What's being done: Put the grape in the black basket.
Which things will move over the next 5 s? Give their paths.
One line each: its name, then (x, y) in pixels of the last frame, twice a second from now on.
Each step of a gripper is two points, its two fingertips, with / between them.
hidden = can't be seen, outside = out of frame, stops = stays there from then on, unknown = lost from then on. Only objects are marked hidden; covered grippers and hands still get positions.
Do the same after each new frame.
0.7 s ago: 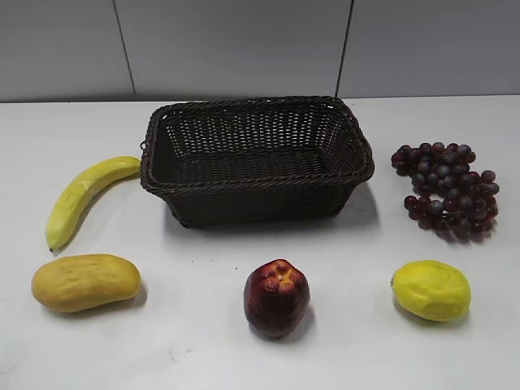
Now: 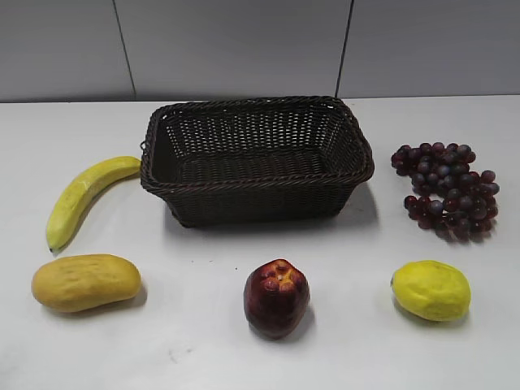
bunch of purple grapes: (449, 188) (449, 188) (449, 188) (449, 189) (449, 190) (454, 177) (463, 149) (473, 120) (415, 25) (286, 39) (269, 89)
robot's right gripper: outside outside outside (498, 159)/outside (464, 160)/(507, 148) (441, 192)/(476, 179) (448, 185)/(466, 179) (472, 109)/(486, 103) outside outside (263, 108)/(265, 96)

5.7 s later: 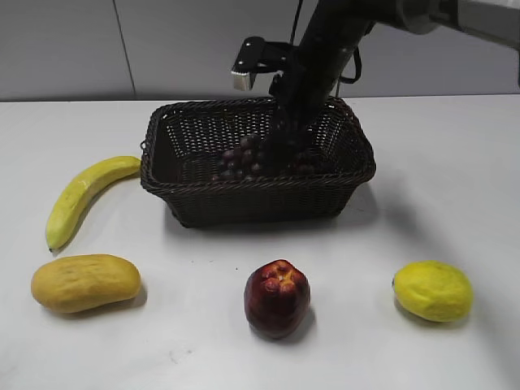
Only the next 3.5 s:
robot's right gripper: (273, 159)/(279, 132) (374, 39)/(407, 27) (494, 14)/outside outside outside outside outside outside

